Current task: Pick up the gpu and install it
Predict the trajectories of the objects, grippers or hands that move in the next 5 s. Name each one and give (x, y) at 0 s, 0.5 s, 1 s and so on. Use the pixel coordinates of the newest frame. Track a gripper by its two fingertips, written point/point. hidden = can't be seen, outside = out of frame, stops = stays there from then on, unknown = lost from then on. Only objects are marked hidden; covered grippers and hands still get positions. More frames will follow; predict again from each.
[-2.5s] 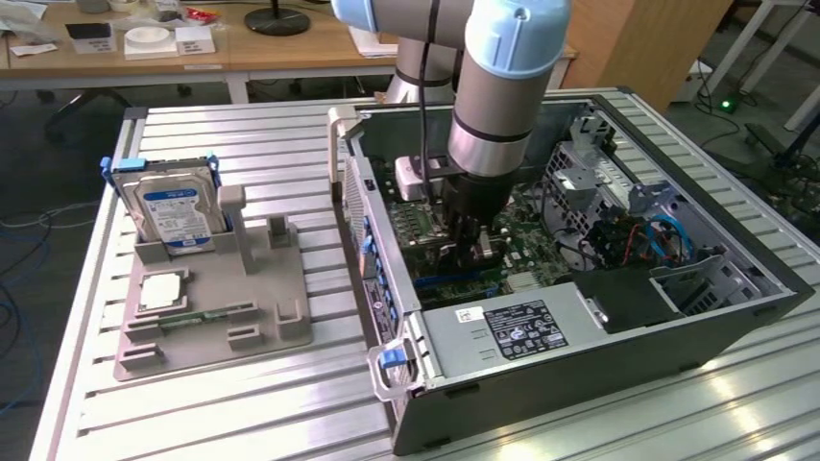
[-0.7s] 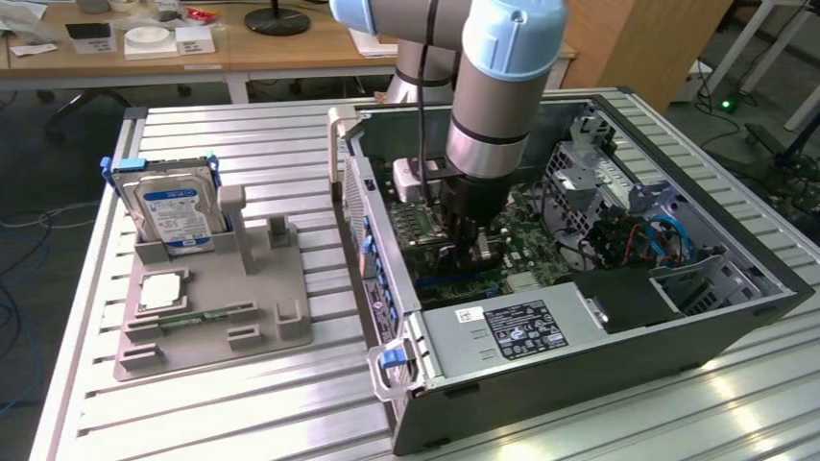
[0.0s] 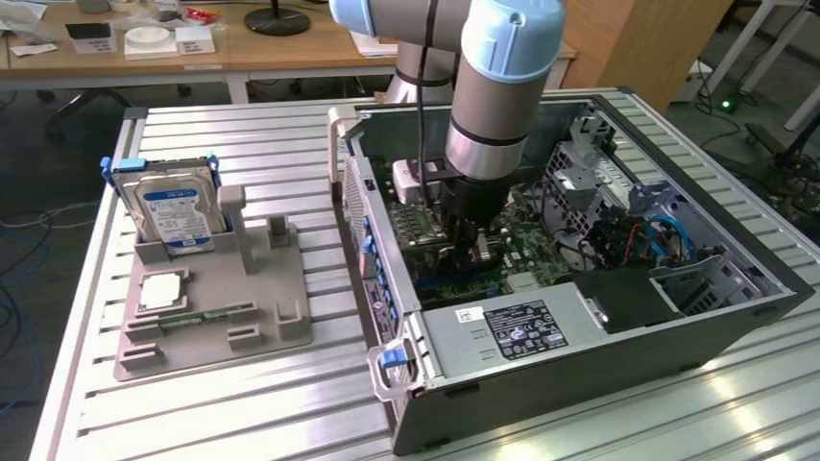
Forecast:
gripper: (452, 263)/(456, 274) (451, 264)/(455, 275) (451, 264)/(455, 275) (451, 264)/(455, 275) (451, 266)/(455, 277) (451, 266)/(455, 277) (450, 266)/(454, 277) (450, 262)/(456, 277) (453, 253)/(459, 268) (456, 242)/(462, 258) (459, 235)/(465, 250)

